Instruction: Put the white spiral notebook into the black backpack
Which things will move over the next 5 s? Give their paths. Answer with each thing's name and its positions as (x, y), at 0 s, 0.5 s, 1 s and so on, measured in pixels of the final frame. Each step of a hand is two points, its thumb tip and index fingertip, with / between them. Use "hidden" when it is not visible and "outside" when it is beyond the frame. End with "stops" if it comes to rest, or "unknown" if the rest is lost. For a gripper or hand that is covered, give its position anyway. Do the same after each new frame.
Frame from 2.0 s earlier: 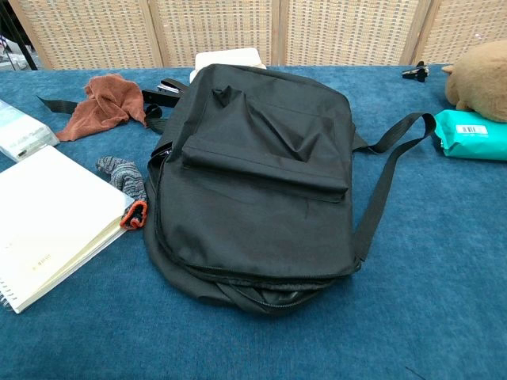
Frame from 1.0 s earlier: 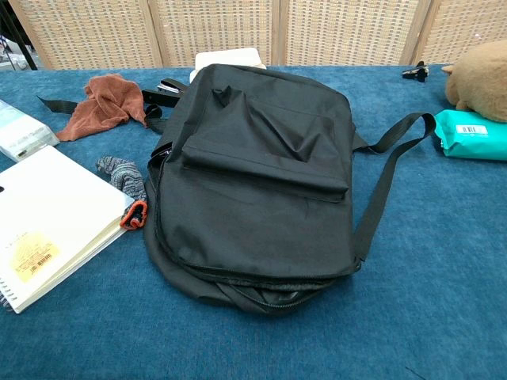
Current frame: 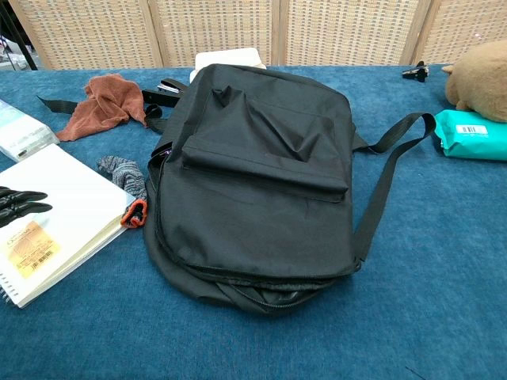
white spiral notebook: (44, 215) (53, 200) (57, 187) (57, 179) (57, 163) (55, 125) (49, 98) (47, 95) (43, 89) stops
gray knit glove with orange cuff: (126, 187) (132, 182) (136, 179) (138, 177) (138, 172) (143, 165) (132, 173) (116, 192) stops
left robot hand: (4, 247)/(52, 207) (9, 230)/(56, 189) (16, 211)/(68, 166) (20, 198)/(74, 146) (28, 180)/(42, 169) (16, 123)/(33, 115) (4, 99)/(24, 67) outside outside outside outside
right robot hand: outside outside outside outside outside outside (505, 214)/(446, 115) (445, 246)/(368, 176) (347, 264)/(285, 199) (311, 275)/(256, 211) (291, 288)/(233, 226)

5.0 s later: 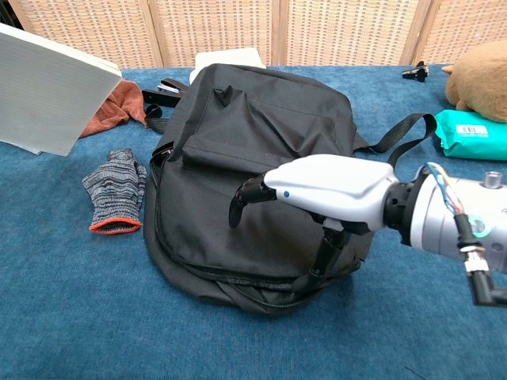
white spiral notebook: (40, 89) (39, 87) (38, 87) (39, 85) (51, 78) (80, 70) (146, 111) (233, 193) (264, 225) (260, 207) (249, 182)
black backpack: (253, 188) (254, 187) (254, 186) (253, 185) (253, 181) (255, 176) (256, 173) stops
left robot hand: outside outside outside outside outside outside (81, 109)/(124, 97) (156, 173)/(195, 152) (206, 219)/(242, 203) (206, 215)/(237, 201) (199, 194)/(222, 185)
right robot hand: (291, 288)/(233, 226) (286, 280)/(232, 215) (286, 252)/(245, 209) (284, 205)/(264, 186) (290, 145)/(278, 125) (301, 100)/(293, 82) (306, 83)/(299, 65) (308, 82)/(299, 63) (304, 78)/(293, 57) (300, 77)/(288, 54) (301, 83)/(289, 61)

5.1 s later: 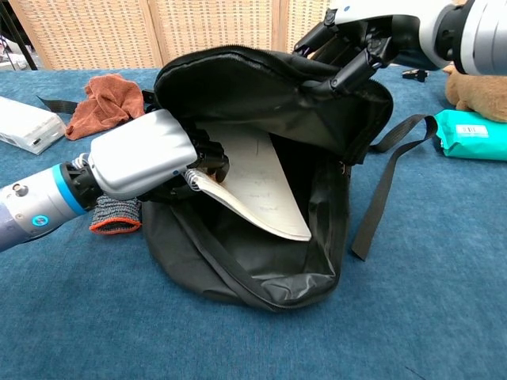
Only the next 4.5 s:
white spiral notebook: (247, 177) (243, 168) (231, 173) (219, 192) (239, 189) (251, 181) (251, 183) (248, 187) (247, 190) hidden
black backpack: (255, 171) (256, 170) (256, 168) (257, 166) (257, 168) (256, 168) (256, 166) (256, 167) (254, 177) (251, 185)
left robot hand: (198, 190)/(219, 181) (195, 185)/(215, 173) (164, 195)/(223, 151) (133, 201)/(202, 124) (157, 196)/(221, 115) (172, 183)/(225, 97) (172, 179)/(208, 86) (137, 172)/(173, 69) (42, 136)/(75, 31) outside
right robot hand: (301, 85)/(290, 63) (305, 86)/(295, 63) (313, 81)/(301, 58) (314, 82)/(305, 59) (313, 87)/(304, 63) (308, 93)/(299, 66) (309, 92)/(302, 65) (318, 94)/(310, 67) (308, 149)/(295, 122) (296, 233)/(249, 163)

